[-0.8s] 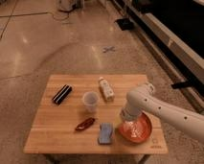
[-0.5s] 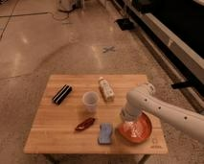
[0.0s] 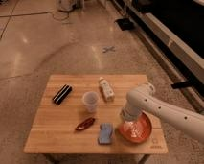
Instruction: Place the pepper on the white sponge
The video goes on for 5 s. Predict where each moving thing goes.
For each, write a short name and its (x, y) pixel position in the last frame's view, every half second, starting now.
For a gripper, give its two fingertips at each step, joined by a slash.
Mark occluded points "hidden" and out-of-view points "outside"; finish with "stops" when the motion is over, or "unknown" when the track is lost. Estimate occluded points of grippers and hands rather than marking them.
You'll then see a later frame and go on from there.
dark red pepper: (85, 124) (85, 124) (85, 124) (85, 124) (85, 124) (85, 124) (85, 124) (85, 124) (83, 123) (86, 124) (91, 124)
robot's right gripper: (131, 121)/(113, 126) (131, 121)/(113, 126) (131, 121)/(113, 126) (130, 120)/(112, 125) (119, 115)/(100, 120) (108, 116)/(88, 120) (100, 119)/(80, 124) (96, 121)/(76, 126) (94, 121)/(75, 126) (89, 122)/(80, 124) (91, 121)/(90, 121)

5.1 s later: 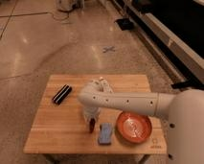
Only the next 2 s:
dark red pepper: (92, 123) (102, 127) (106, 134) stops
robot's right gripper: (93, 121)/(91, 121) (101, 125)/(100, 125) (104, 131)/(101, 132) (111, 129)/(95, 134) (115, 128)/(93, 134)

